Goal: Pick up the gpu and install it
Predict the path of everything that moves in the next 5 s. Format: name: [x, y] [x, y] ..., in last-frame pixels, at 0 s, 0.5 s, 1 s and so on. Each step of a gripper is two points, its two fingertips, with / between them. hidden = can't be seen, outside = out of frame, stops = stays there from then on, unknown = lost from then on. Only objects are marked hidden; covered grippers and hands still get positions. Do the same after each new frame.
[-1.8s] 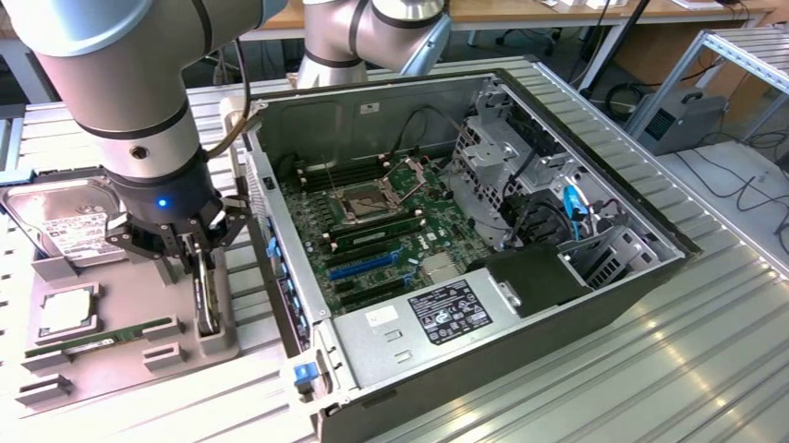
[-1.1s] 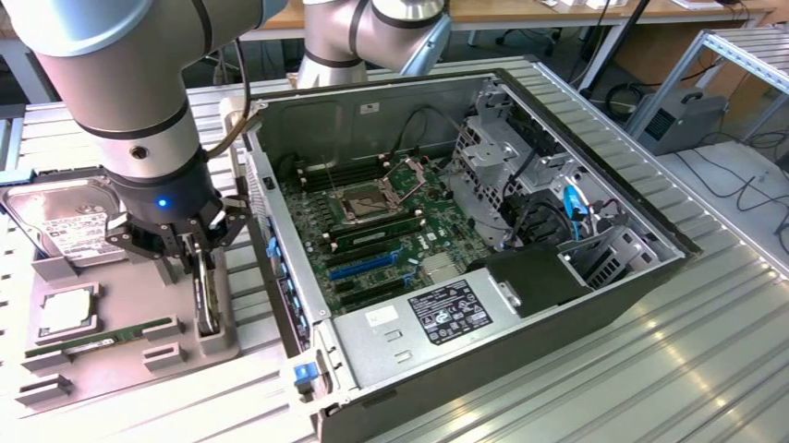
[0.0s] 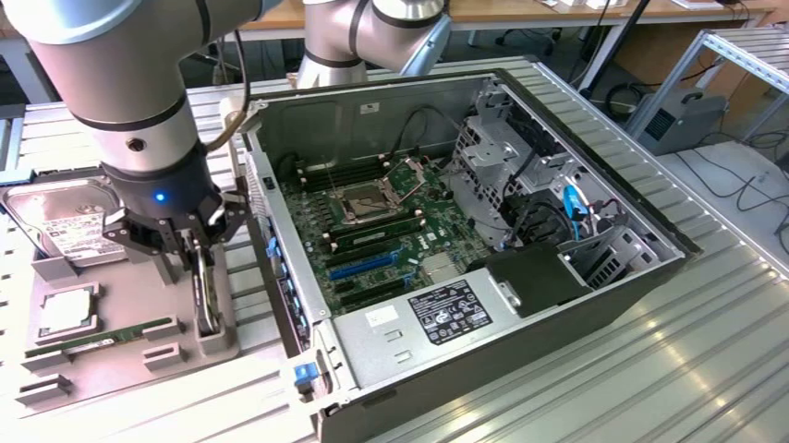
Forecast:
gripper: [209, 261]/[193, 264] [208, 259]/[192, 263] [207, 258]/[192, 261] [207, 257]/[191, 260] [207, 255]/[191, 258] [206, 254]/[190, 257] [205, 252]/[189, 255] [205, 251]/[189, 254] stops

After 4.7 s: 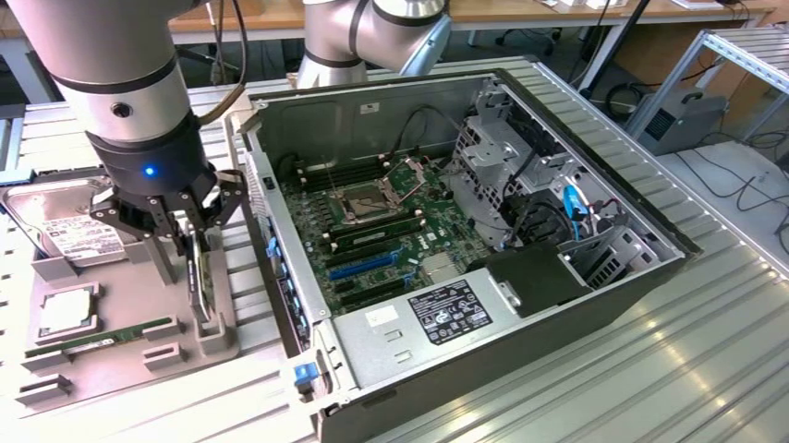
gripper: [204, 246]/[187, 250] [203, 245]/[186, 248] [203, 244]/[186, 247] [202, 242]/[185, 245] [202, 241]/[185, 244] [201, 240]/[184, 243] [201, 238]/[184, 241] [200, 236]/[183, 240] stops

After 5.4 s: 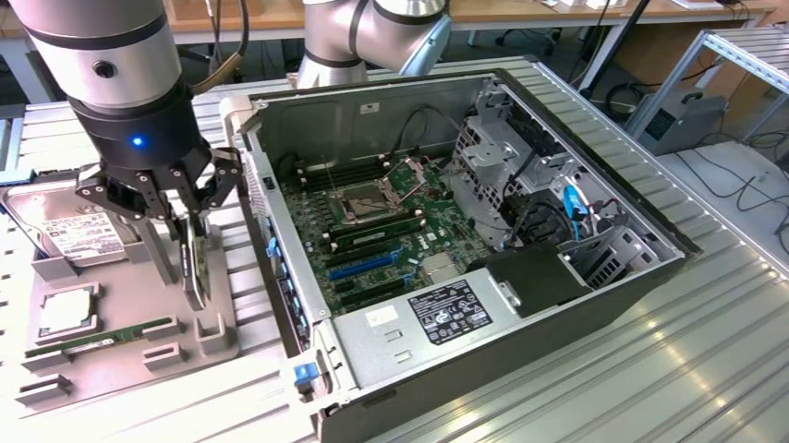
graphics card: [194, 253] [192, 251] [191, 247] [190, 247] [190, 245] [190, 244] [190, 243] stops
gripper: [198, 231]/[181, 234] [197, 228]/[180, 231] [196, 223]/[178, 226] [195, 221]/[177, 224] [194, 220]/[176, 223] [194, 218]/[176, 221] [194, 217]/[175, 220] [193, 215]/[175, 218] stops

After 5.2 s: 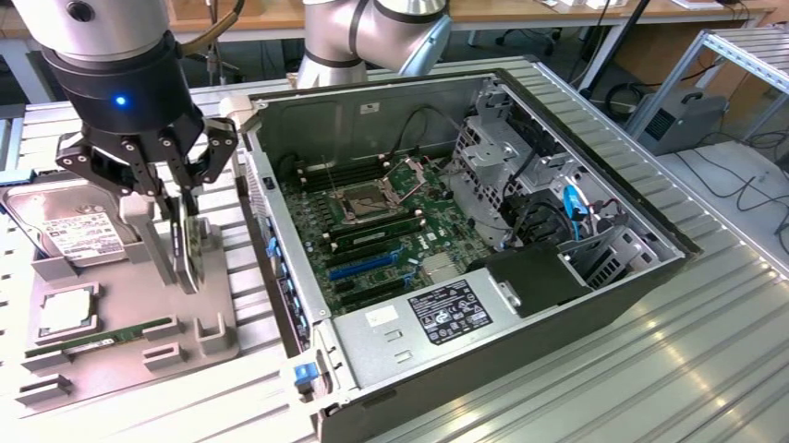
graphics card: [187, 237] [186, 236] [186, 235] [186, 232] [185, 230] [183, 228] [182, 225] [182, 224] [181, 221] stops
gripper: [191, 210]/[173, 213] [191, 208]/[172, 211] [190, 206]/[171, 209] [189, 204]/[170, 207] [188, 202]/[170, 205] [188, 199]/[169, 202] [187, 197]/[168, 200] [186, 194]/[167, 197] [185, 192]/[165, 195] stops

